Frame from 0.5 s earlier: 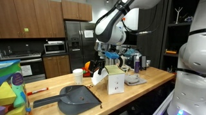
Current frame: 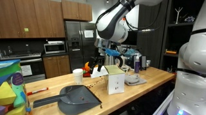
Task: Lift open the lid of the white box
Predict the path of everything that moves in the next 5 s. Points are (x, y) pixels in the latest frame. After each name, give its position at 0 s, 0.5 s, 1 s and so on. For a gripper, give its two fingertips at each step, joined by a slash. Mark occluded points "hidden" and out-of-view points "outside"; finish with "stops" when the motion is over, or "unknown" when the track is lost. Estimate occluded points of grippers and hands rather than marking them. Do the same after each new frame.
gripper: (98, 71)/(91, 74) (99, 68)/(92, 70) (99, 65)/(92, 68) (100, 62)/(92, 65) (102, 59)/(94, 61) (106, 57)/(99, 59) (112, 55)/(105, 56) (118, 56)/(110, 57) (124, 56)/(116, 57) (129, 57)/(121, 58) (132, 56)/(124, 57)

